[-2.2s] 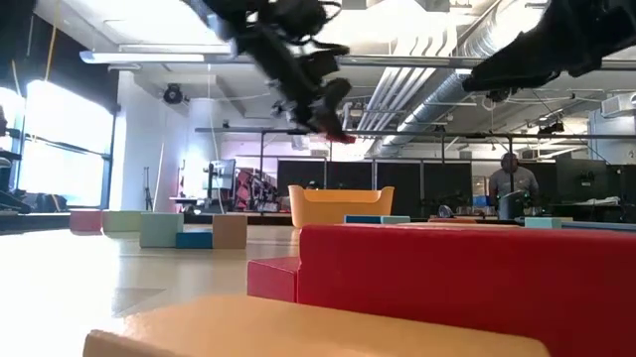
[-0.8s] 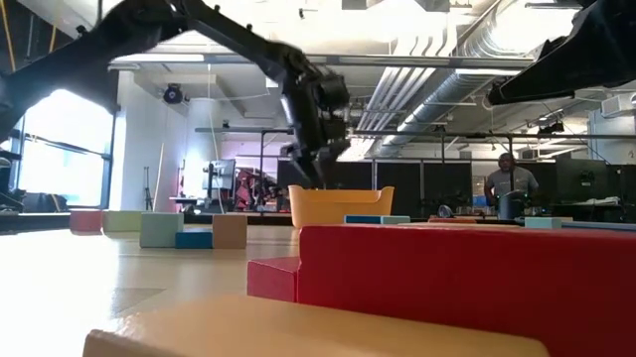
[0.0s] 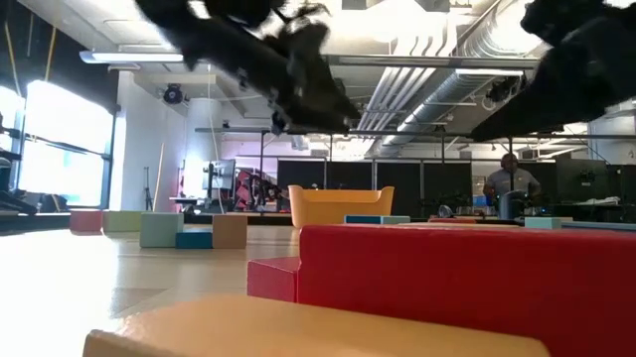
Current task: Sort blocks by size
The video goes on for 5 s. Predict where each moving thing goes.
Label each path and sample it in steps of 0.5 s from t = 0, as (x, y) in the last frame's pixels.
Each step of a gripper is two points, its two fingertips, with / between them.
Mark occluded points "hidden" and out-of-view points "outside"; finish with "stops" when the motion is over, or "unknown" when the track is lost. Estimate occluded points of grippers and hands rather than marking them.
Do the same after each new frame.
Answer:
light teal cube: (543, 230) (543, 230) (543, 230) (543, 230) (543, 230) (543, 230) (543, 230) (542, 230) (542, 230) (513, 228) (495, 227)
long blue block: (604, 234) (604, 234) (604, 234) (604, 234) (604, 234) (604, 234) (604, 234) (604, 234) (604, 234) (594, 233) (584, 233)
robot's left gripper: (350, 125)/(359, 114) (343, 98)/(352, 85) (344, 89)/(351, 72) (343, 89)/(351, 72) (343, 89)/(350, 72) (341, 90)/(350, 73) (339, 92)/(349, 76) (339, 93)/(349, 77) (339, 96)/(349, 82) (339, 94)/(349, 79) (339, 91)/(348, 76)
robot's right gripper: (470, 136)/(469, 140) (414, 136)/(420, 147) (423, 121)/(418, 131) (427, 137)/(418, 145) (456, 192)/(455, 188) (524, 201)/(522, 192) (546, 194)/(548, 186) (543, 207)/(553, 209) (536, 227)/(549, 229) (536, 233)/(538, 234) (496, 188)/(496, 188)

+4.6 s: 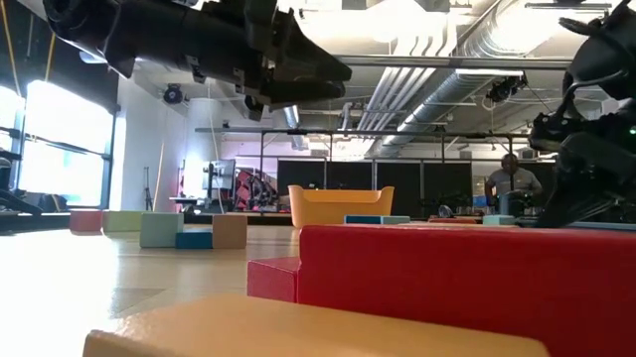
flat tan block: hidden hidden hidden hidden hidden (440, 194) (440, 159) (457, 83) (500, 25) (438, 53) (379, 100)
robot's left gripper: (339, 91)/(348, 76) (339, 91)/(348, 76) (339, 91)/(348, 76) (339, 91)/(348, 76) (339, 91)/(348, 75) (339, 89)/(348, 72) (335, 83)/(345, 66) (344, 43)/(352, 24) (345, 39)/(353, 20) (351, 8)/outside (331, 83)/(338, 80)
robot's right gripper: (536, 232)/(536, 232) (473, 161)/(474, 161) (426, 174)/(440, 175) (414, 212)/(426, 209) (416, 231)/(424, 230) (441, 222)/(447, 220) (462, 171)/(466, 171) (453, 100)/(451, 110) (550, 5)/(532, 23) (441, 76)/(435, 83) (375, 125)/(380, 129)

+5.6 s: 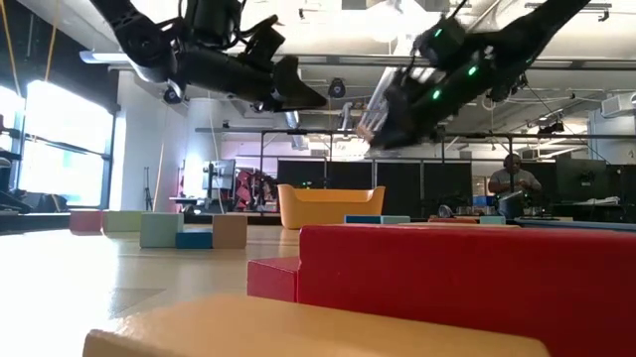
orange plastic bin: (331, 207) (331, 207) (331, 207) (333, 207) (335, 207) (339, 207) (344, 207) stops
flat tan block: (371, 137) (353, 168) (343, 189) (343, 195) (343, 199) hidden hidden hidden hidden hidden hidden
robot's left gripper: (317, 104)/(325, 102) (305, 95)/(314, 92) (331, 86)/(339, 75) (289, 78)/(300, 74) (255, 97)/(266, 94) (259, 90)/(270, 84) (260, 95)/(270, 89) (282, 148)/(288, 145) (301, 184)/(308, 179) (300, 192)/(309, 187) (295, 185)/(302, 179)
robot's right gripper: (371, 149)/(377, 152) (342, 168)/(348, 170) (345, 188)/(352, 189) (348, 204)/(356, 206) (348, 204)/(357, 206) (353, 219)/(363, 220) (342, 201)/(356, 203) (319, 144)/(325, 144) (356, 184)/(356, 187) (385, 220)/(393, 219) (381, 206)/(389, 207)

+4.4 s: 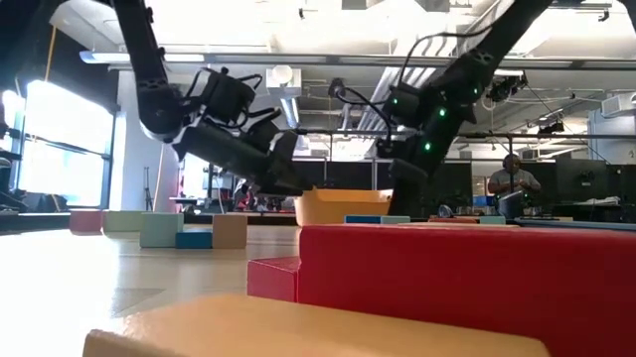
light teal cube: (493, 227) (493, 227) (493, 227) (493, 227) (493, 227) (493, 227) (493, 227) (475, 222) (439, 198) (385, 123) (384, 111)
robot's left gripper: (302, 192)/(311, 187) (296, 188)/(304, 182) (280, 150)/(287, 146) (270, 72)/(271, 64) (224, 97)/(224, 91) (274, 63)/(276, 58) (292, 98)/(294, 94) (301, 102)/(302, 99) (301, 102)/(302, 101) (313, 94)/(307, 103) (374, 88)/(366, 108)
robot's right gripper: (390, 219)/(396, 217) (378, 213)/(387, 214) (401, 161)/(406, 164) (437, 148)/(439, 157) (428, 135)/(432, 148) (471, 194)/(487, 194) (488, 213)/(506, 211) (482, 236)/(494, 233) (438, 217)/(443, 217) (381, 116)/(377, 126) (384, 117)/(380, 129)

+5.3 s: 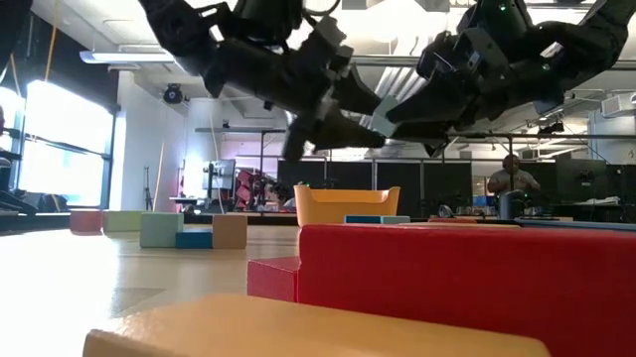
light teal cube: (388, 118) (395, 128) (392, 127) (334, 102) (172, 53) (55, 20) hidden hidden hidden hidden hidden
robot's left gripper: (392, 113)/(384, 140) (405, 116)/(401, 136) (404, 119)/(402, 132) (344, 87)/(346, 97) (217, 32)/(213, 31) outside outside outside outside (172, 90)/(184, 80) (268, 104)/(275, 97)
robot's right gripper: (388, 121)/(384, 134) (394, 134)/(391, 148) (394, 129)/(390, 146) (394, 144)/(393, 167) (386, 118)/(378, 138) (381, 107)/(372, 126) (385, 110)/(376, 133) (393, 87)/(376, 113) (413, 20)/(386, 54) (440, 23)/(417, 50) (489, 145)/(430, 154)

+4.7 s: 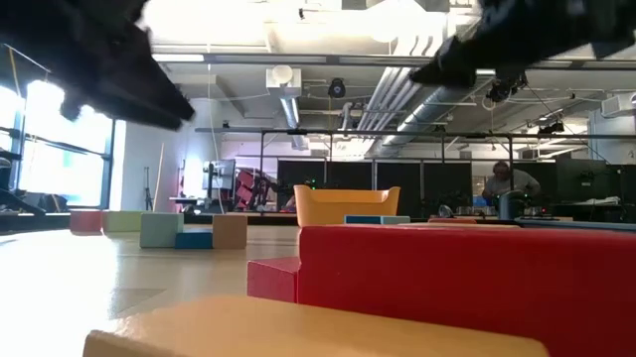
small red block: (452, 232) (452, 232) (452, 232) (415, 231) (566, 111) hidden hidden hidden hidden hidden hidden
long orange block: (310, 333) (310, 333) (310, 333) (310, 333) (310, 333) (310, 333) (310, 333) (310, 333) (310, 333) (310, 333) (323, 328)
robot's left gripper: (185, 123)/(194, 115) (289, 94)/(296, 86) (296, 101)/(304, 92) (297, 100)/(304, 92) (297, 98)/(303, 91) (297, 103)/(303, 99) (296, 105)/(302, 100) (297, 73)/(299, 61) outside (222, 46)/(221, 45) (237, 286)/(237, 286)
robot's right gripper: (442, 66)/(412, 81) (500, 162)/(436, 172) (479, 196)/(411, 201) (435, 255)/(409, 255) (595, 122)/(571, 133) outside outside outside outside/(506, 26) (521, 125)/(427, 165) (477, 140)/(415, 169)

